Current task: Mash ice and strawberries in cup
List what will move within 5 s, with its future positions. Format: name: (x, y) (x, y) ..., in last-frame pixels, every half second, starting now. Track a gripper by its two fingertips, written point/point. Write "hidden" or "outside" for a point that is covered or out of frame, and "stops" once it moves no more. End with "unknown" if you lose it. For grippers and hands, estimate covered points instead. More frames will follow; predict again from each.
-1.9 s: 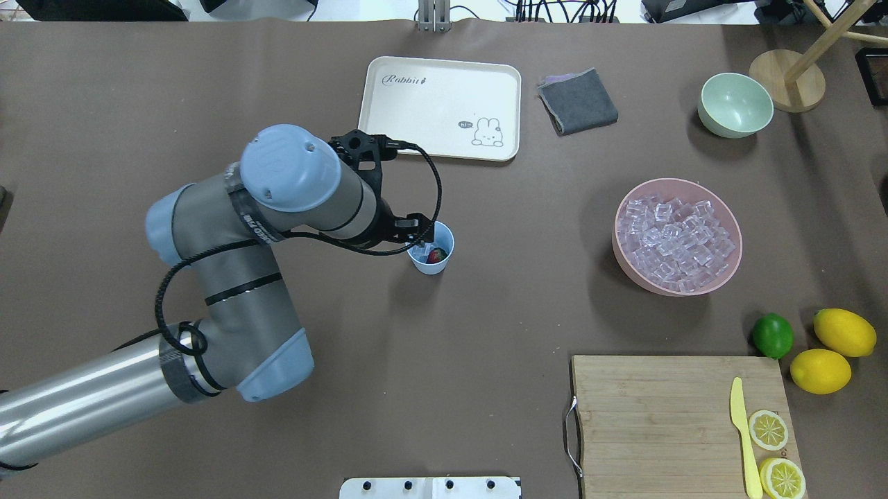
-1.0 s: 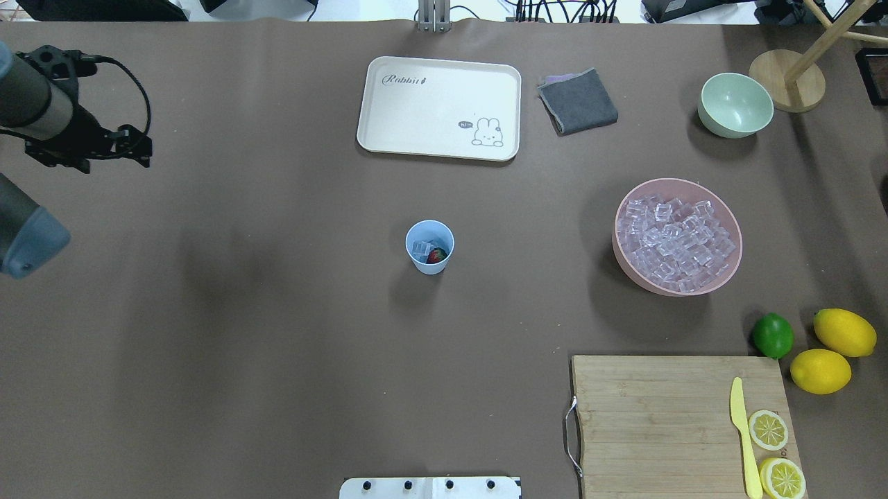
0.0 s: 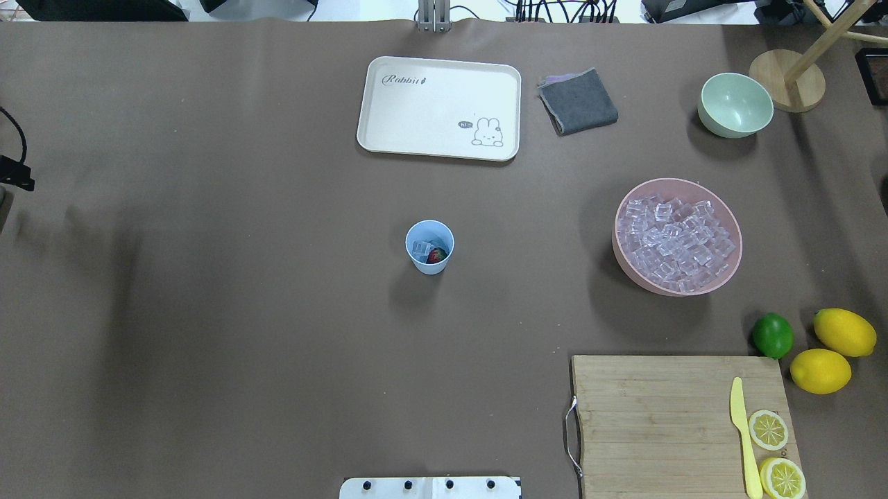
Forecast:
steel muddler with black tip: hidden hidden hidden hidden hidden hidden hidden (58, 158) (103, 132) (206, 103) (319, 140)
robot's left gripper: outside/(9, 198) outside/(1, 205) outside outside/(2, 208) outside/(4, 211) outside/(3, 217) (5, 200)/(20, 202) (59, 141)/(73, 144) (154, 90)/(166, 94) (245, 62)/(256, 67) (325, 94)/(334, 101)

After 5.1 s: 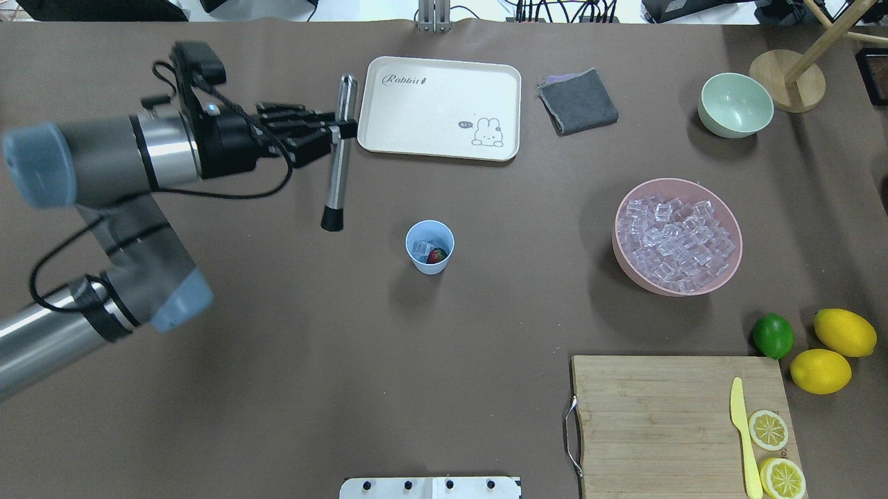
steel muddler with black tip: (340, 154) (400, 168) (427, 154) (429, 194) (430, 204) (429, 204) (426, 201) (428, 208) (433, 195) (434, 189) (430, 203)
robot's left gripper: (344, 113)/(353, 121) (403, 143)/(412, 152) (432, 121)/(443, 132) (435, 164)/(444, 177) (436, 187)/(444, 201) (434, 175)/(443, 188) (431, 172)/(440, 185) (433, 181)/(442, 194) (438, 175)/(447, 188) (440, 151)/(450, 163) (436, 174)/(445, 186)

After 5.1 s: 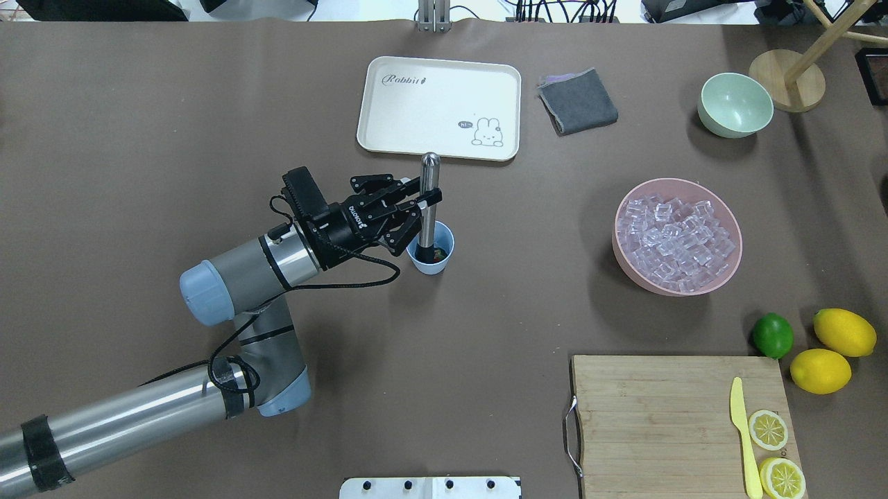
steel muddler with black tip: (429, 208) (427, 200) (408, 165) (353, 169) (298, 173) (261, 176) hidden hidden hidden hidden hidden
robot's left gripper: (434, 178)/(444, 190) (437, 172)/(446, 185) (415, 132)/(426, 143) (360, 118)/(372, 128) (297, 134)/(309, 140) (229, 152)/(242, 155) (120, 142)/(136, 142) outside/(12, 131) outside outside outside

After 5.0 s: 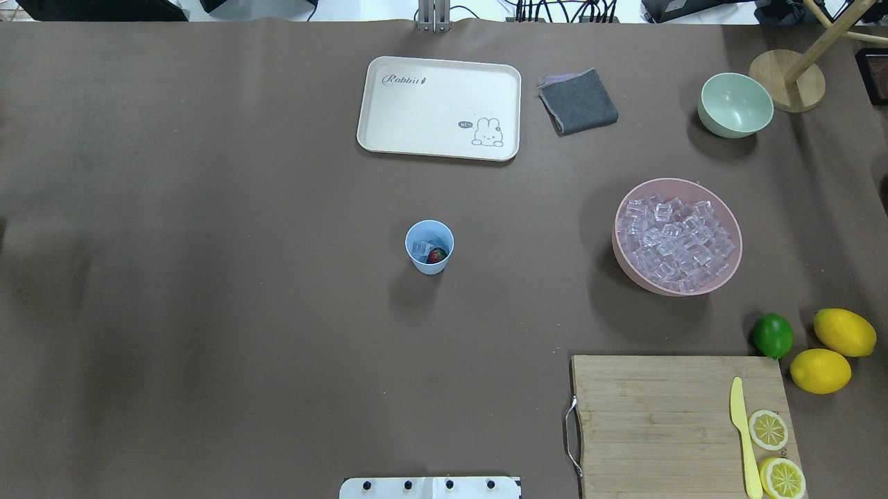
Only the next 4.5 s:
robot's left gripper: outside outside outside outside/(7, 194) outside outside outside outside outside outside

